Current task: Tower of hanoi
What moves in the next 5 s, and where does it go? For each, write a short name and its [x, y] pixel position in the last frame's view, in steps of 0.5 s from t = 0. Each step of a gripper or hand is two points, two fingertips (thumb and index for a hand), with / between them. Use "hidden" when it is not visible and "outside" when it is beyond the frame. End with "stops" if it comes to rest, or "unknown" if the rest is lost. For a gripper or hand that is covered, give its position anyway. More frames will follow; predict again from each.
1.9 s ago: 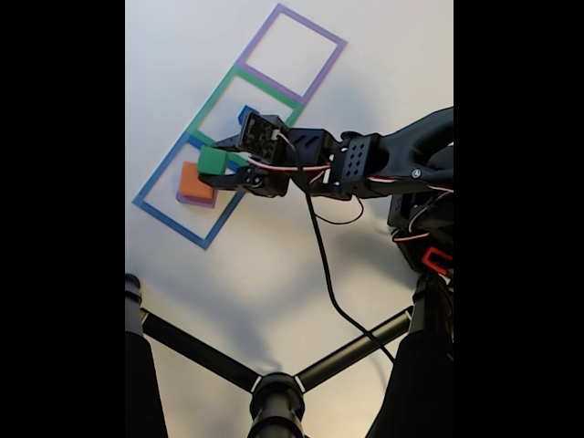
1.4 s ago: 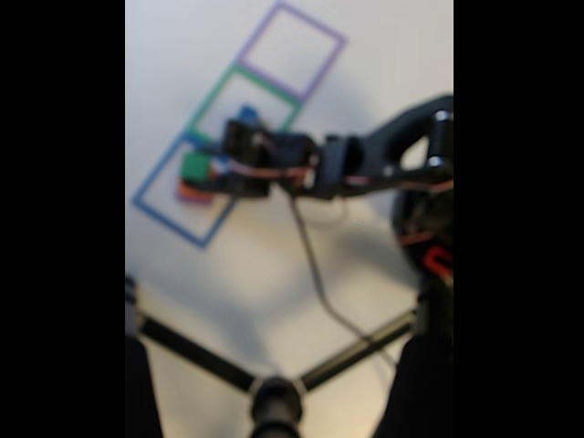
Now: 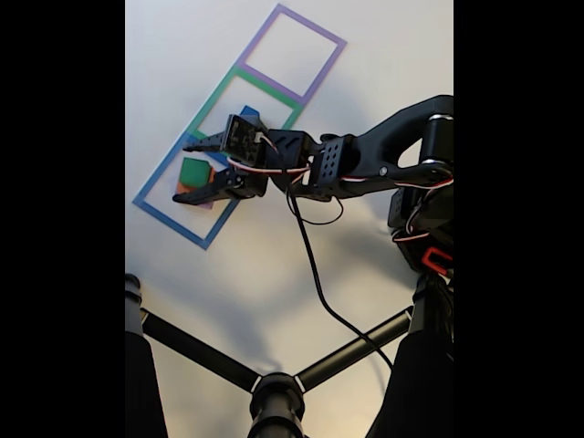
black robot gripper: [173, 199]/[183, 149] [193, 126]/[201, 104] [330, 82]/[338, 71] [320, 109]/[353, 73] [289, 123]/[324, 79] [257, 137]/[295, 85] [246, 144]/[280, 92] [236, 147]/[267, 97] [227, 148]/[255, 99] [226, 140]/[250, 101] [230, 132]/[250, 103]

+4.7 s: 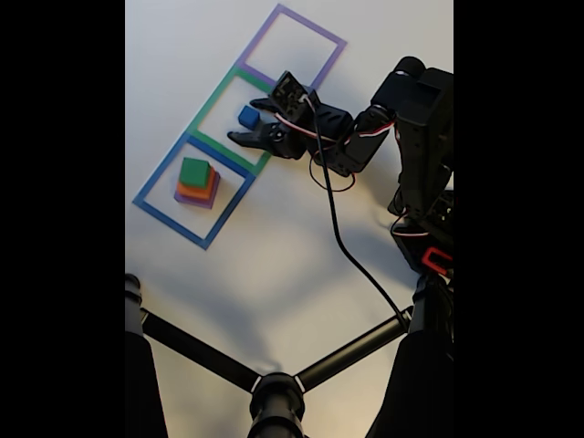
small blue cube: [249, 118] [249, 117] [249, 117] [254, 106] [260, 93] [267, 88] [279, 111] [231, 136] [200, 142] [193, 146] [196, 155]
black robot gripper: [228, 135]/[250, 102] [231, 130]/[250, 104] [234, 126]/[250, 106] [240, 117]/[256, 97] [248, 107]/[263, 84] [256, 104]/[271, 78] [267, 129]/[280, 100] [217, 152]/[227, 124] [184, 156]/[194, 130] [179, 159]/[189, 133] [182, 168]/[193, 143]

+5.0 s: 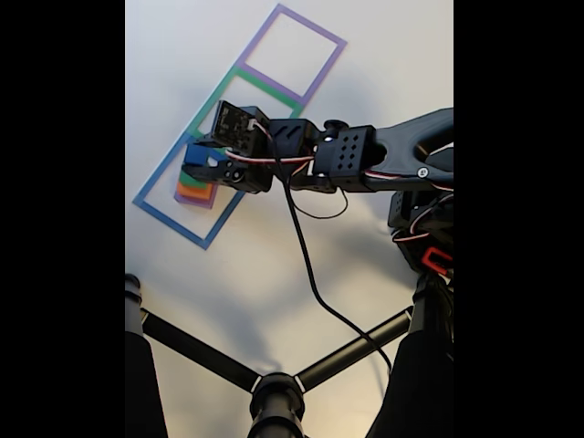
black robot gripper: [182, 168]/[193, 143] [180, 174]/[190, 148] [176, 191]/[189, 149] [190, 160]/[201, 124] [209, 116]/[217, 93] [242, 71]/[247, 61] [316, 41]/[318, 37] [323, 74]/[326, 72] [322, 127]/[325, 123] stops

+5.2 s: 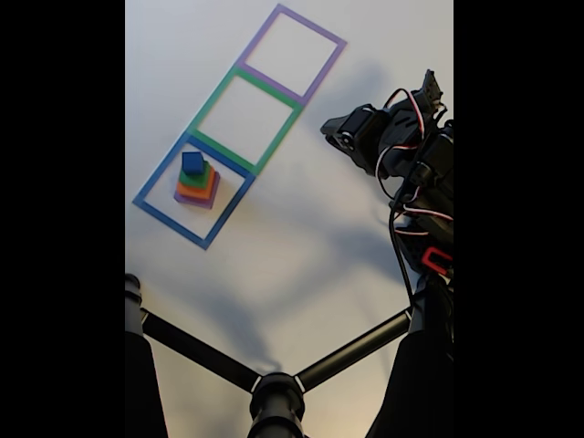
human hand: outside outside outside outside outside outside outside outside outside [209, 162]/[176, 157] [223, 177]/[172, 166]

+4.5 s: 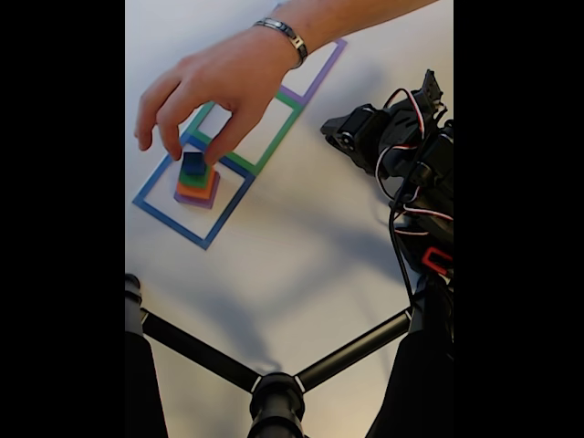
green cube: [195, 173] [195, 173] [195, 172] [234, 102] [284, 33] [301, 31] stops
small blue cube: [194, 163] [193, 164] [192, 164] [232, 91] [284, 18] [302, 17] stops
orange block: [196, 182] [196, 182] [196, 180] [232, 112] [280, 44] [297, 41] stops
large purple block: [197, 188] [197, 188] [196, 187] [230, 121] [277, 55] [295, 52] stops
human hand: [209, 162]/[176, 157] [223, 177]/[172, 166] [226, 185]/[172, 172] [256, 120]/[214, 105] [302, 57]/[264, 35] [324, 39]/[290, 18] [336, 15]/[306, 0] outside outside outside outside

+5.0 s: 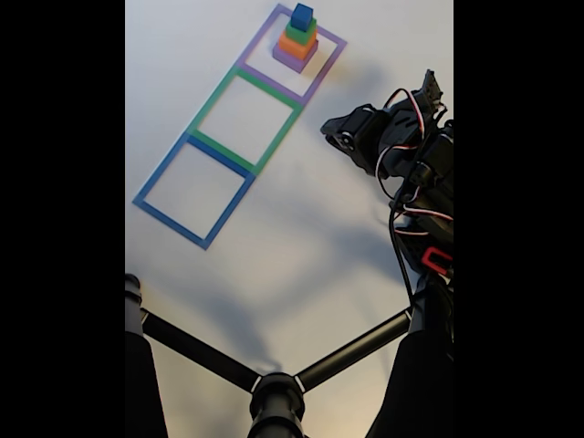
black robot gripper: [320, 130]/[323, 127] [320, 130]/[323, 127] [320, 130]/[323, 127] [320, 130]/[323, 127] [320, 130]/[323, 127] [316, 107]/[319, 104] [311, 77]/[314, 75] [306, 47]/[308, 46] [287, 12]/[290, 8] [351, 2]/[355, 0] [392, 0]/[396, 0]

